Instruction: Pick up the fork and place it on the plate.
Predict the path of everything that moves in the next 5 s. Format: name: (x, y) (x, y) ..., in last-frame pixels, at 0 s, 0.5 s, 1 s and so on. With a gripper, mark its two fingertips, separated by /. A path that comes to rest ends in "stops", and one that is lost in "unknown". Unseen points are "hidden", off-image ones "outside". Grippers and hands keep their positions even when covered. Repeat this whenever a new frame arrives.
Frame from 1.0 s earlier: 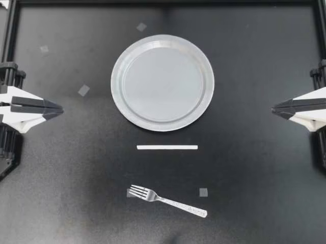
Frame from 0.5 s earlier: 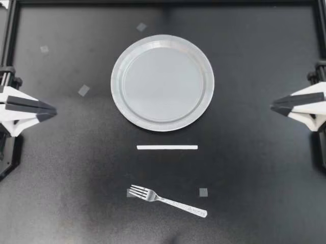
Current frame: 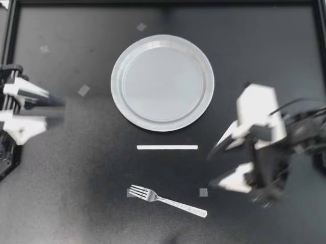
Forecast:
silver fork: (168, 201) (168, 201) (168, 201) (168, 201) (167, 202) (159, 200) (143, 178) (123, 131) (114, 110) (112, 110) (111, 108)
robot's left gripper: (63, 101)/(60, 123) (67, 100)/(63, 127) (68, 104)/(64, 130) (68, 104)/(64, 130) (68, 104)/(64, 130) (67, 106)/(64, 131) (65, 104)/(62, 130) (101, 93)/(99, 136) (115, 94)/(113, 139) (118, 97)/(116, 141) (120, 107)/(118, 136)
robot's right gripper: (213, 186)/(212, 153) (179, 202)/(183, 182) (166, 207)/(171, 188) (161, 214)/(166, 195) (162, 213)/(167, 195) (164, 206)/(165, 200) (131, 175)/(131, 172) (111, 133)/(110, 128) (118, 110)/(117, 106) stops

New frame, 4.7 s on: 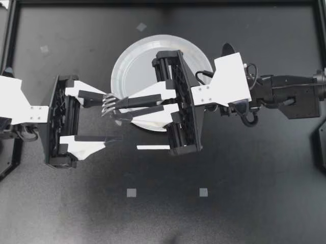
silver fork: (112, 110) (111, 107) (111, 104) (95, 100) (110, 99) (118, 111) (119, 123) (114, 125) (114, 125) (115, 127) (115, 128)
robot's left gripper: (120, 101)/(117, 141) (120, 116)/(119, 128) (119, 119)/(118, 125) (97, 120)/(97, 125) (73, 111)/(74, 116) (90, 135)/(91, 138) (90, 139)/(91, 142) (86, 141)/(87, 144) (85, 141)/(87, 145) (83, 134)/(93, 151) (104, 111)/(109, 134)
robot's right gripper: (115, 111)/(115, 107) (115, 111)/(115, 107) (116, 114)/(113, 95) (145, 119)/(143, 69) (157, 133)/(157, 92) (180, 139)/(179, 100) (185, 150)/(181, 110) (184, 154)/(180, 114) (183, 155)/(179, 115) stops

